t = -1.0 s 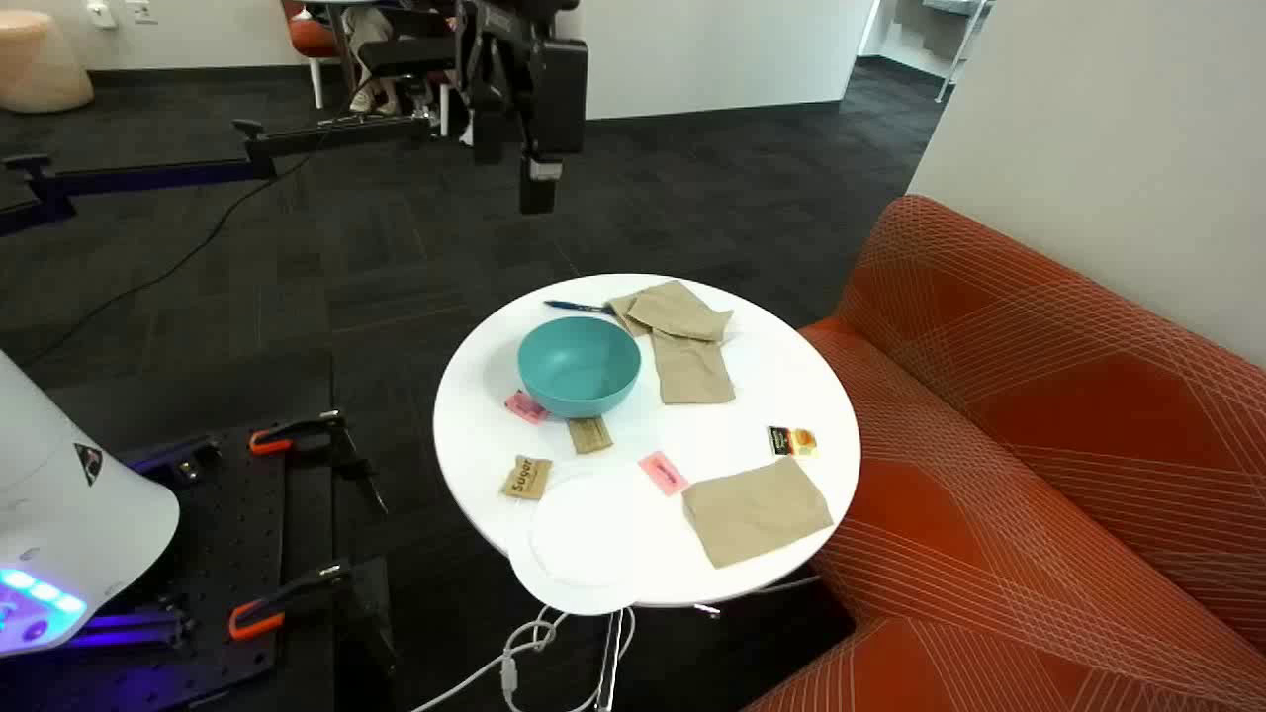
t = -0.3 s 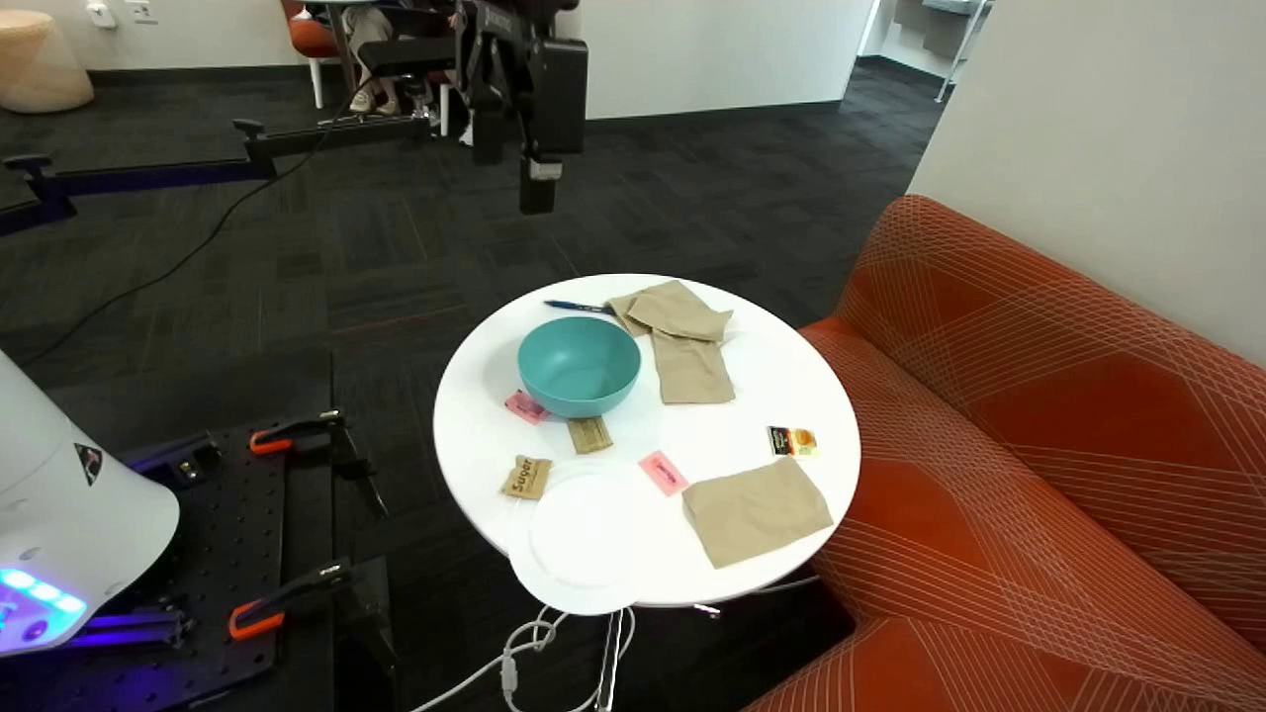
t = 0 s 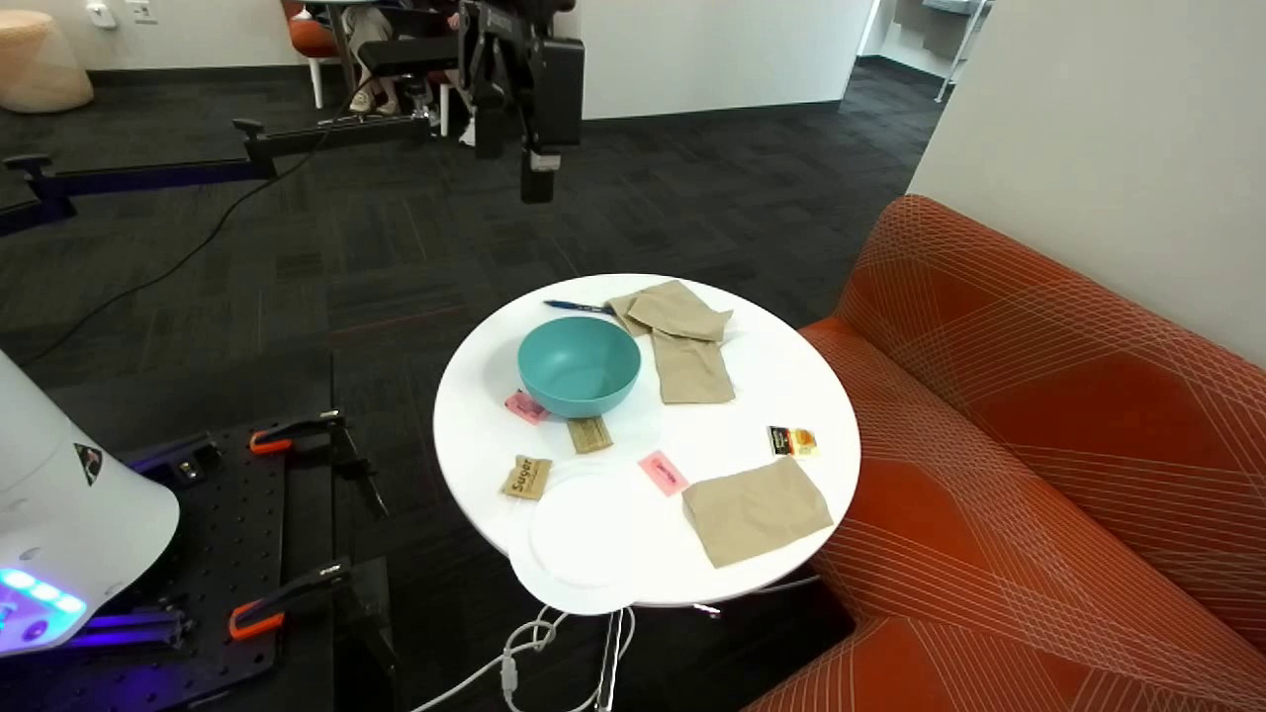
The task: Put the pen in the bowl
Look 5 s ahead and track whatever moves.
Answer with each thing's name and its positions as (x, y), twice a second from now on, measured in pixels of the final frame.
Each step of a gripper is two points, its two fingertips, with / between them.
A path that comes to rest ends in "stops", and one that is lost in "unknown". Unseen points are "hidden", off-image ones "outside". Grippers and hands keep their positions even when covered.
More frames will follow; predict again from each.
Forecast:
gripper: (540, 200)/(495, 159) (524, 191)/(496, 160) (535, 203)/(522, 174) (553, 231)/(546, 198) (560, 260)/(555, 229) (566, 289)/(564, 259) (568, 306)/(567, 276) (580, 315)/(580, 286) (590, 322)/(590, 295) (597, 313)/(598, 302) (598, 308)/(598, 304)

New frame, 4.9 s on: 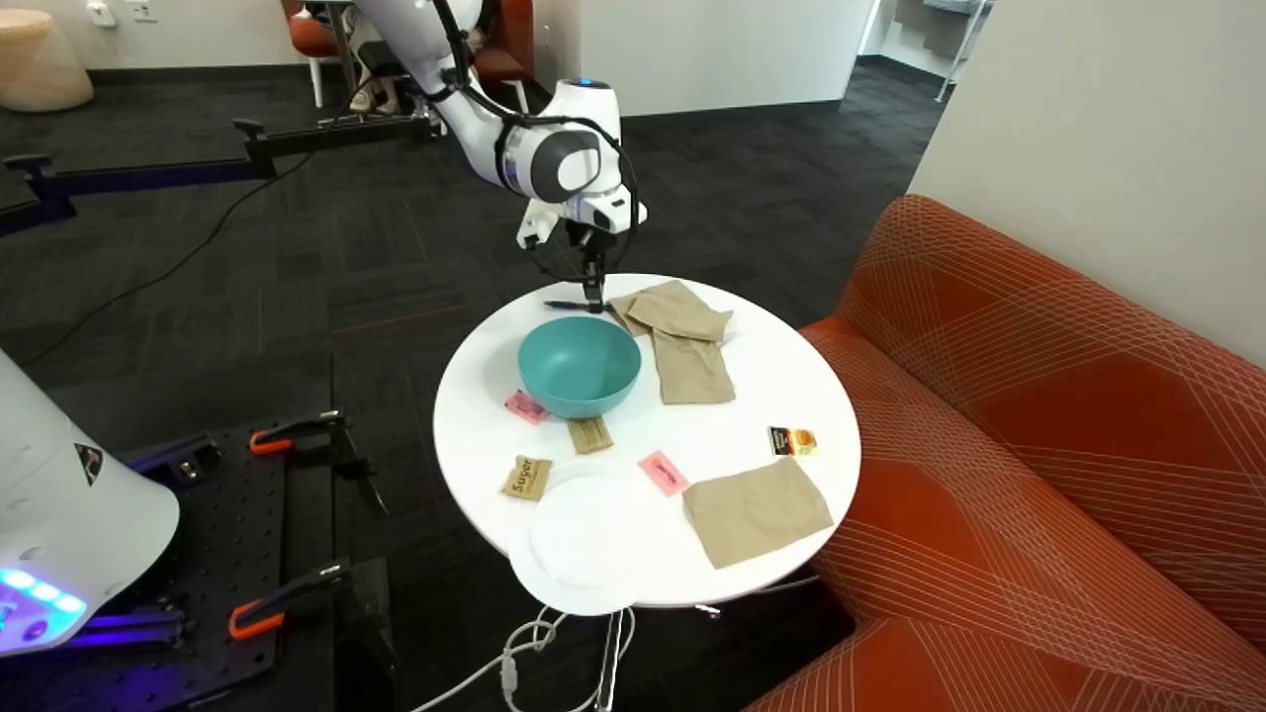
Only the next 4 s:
blue pen: (582, 307) (583, 282) (578, 284) (573, 287) (568, 291) (578, 317) (581, 349) (576, 378) (576, 378)
gripper: (599, 309)/(599, 305) (599, 287)/(600, 282) (598, 252)/(599, 247) (596, 257)/(598, 252) (582, 297)/(586, 292) (587, 329)/(593, 324) (592, 343)/(607, 326) (585, 345)/(617, 309) (586, 345)/(618, 308)

